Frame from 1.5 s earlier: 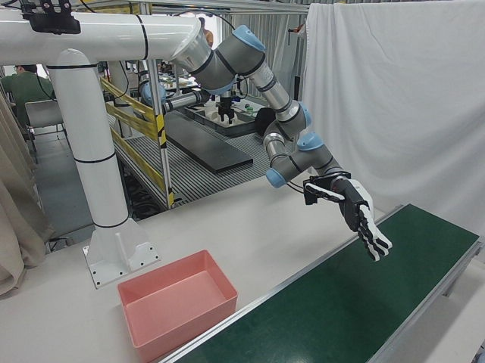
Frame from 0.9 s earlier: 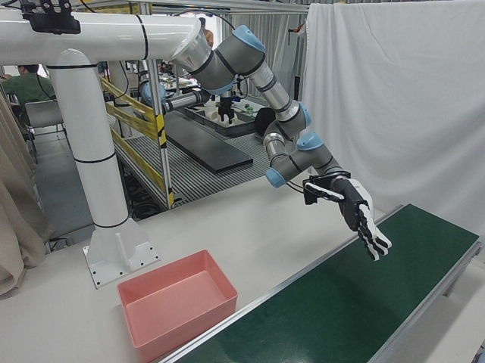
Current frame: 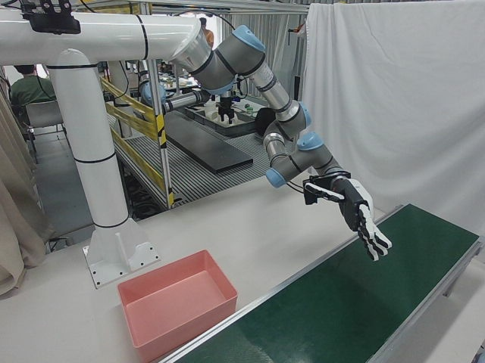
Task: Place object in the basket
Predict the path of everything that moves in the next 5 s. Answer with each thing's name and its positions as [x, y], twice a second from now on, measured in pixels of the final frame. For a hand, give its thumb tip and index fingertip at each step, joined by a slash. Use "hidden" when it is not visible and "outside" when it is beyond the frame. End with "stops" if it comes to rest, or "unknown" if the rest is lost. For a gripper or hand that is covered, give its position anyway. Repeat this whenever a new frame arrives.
clear plastic bottle with red cap: hidden hidden hidden hidden hidden hidden hidden hidden [208, 361] [219, 361] [235, 359]
five-fingered robot hand: [306, 185]/[390, 246] [306, 185]/[390, 246] [306, 185]/[390, 246] [306, 186]/[390, 246] [306, 191]/[391, 253] [306, 197]/[392, 259] [304, 204]/[391, 267] [300, 211]/[389, 277] [297, 219]/[387, 286] [296, 225]/[386, 297] [296, 231]/[385, 310]

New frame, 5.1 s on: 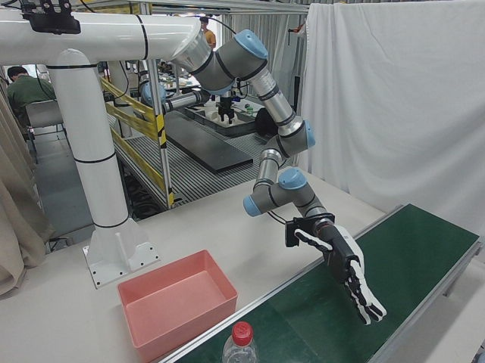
clear plastic bottle with red cap: [240, 358] [253, 353] [265, 346] [279, 338] [290, 330] [299, 324] [309, 317] [315, 309] [312, 297] [295, 266] [273, 226]
five-fingered robot hand: [296, 232]/[385, 314] [291, 239]/[381, 321] [287, 244]/[379, 327] [283, 246]/[378, 330] [279, 253]/[366, 331] [274, 265]/[345, 332] [269, 276]/[324, 332] [273, 286]/[312, 314] [274, 284]/[306, 296] [260, 254]/[288, 263] [240, 212]/[263, 222]

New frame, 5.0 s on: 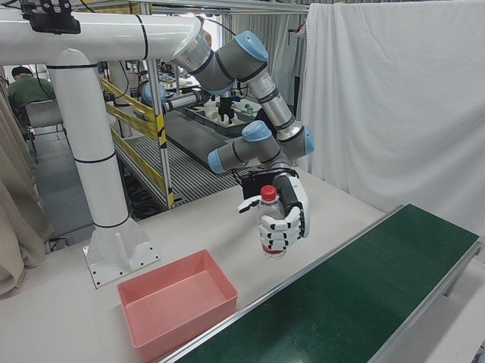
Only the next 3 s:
clear plastic bottle with red cap: [272, 224] [227, 224] [194, 227] [189, 235] [192, 247] [195, 261] [199, 272]
five-fingered robot hand: [239, 210]/[262, 219] [195, 203]/[213, 221] [163, 196]/[177, 223] [161, 187]/[173, 229] [167, 180]/[173, 229] [175, 175]/[173, 228] [183, 169]/[174, 228]

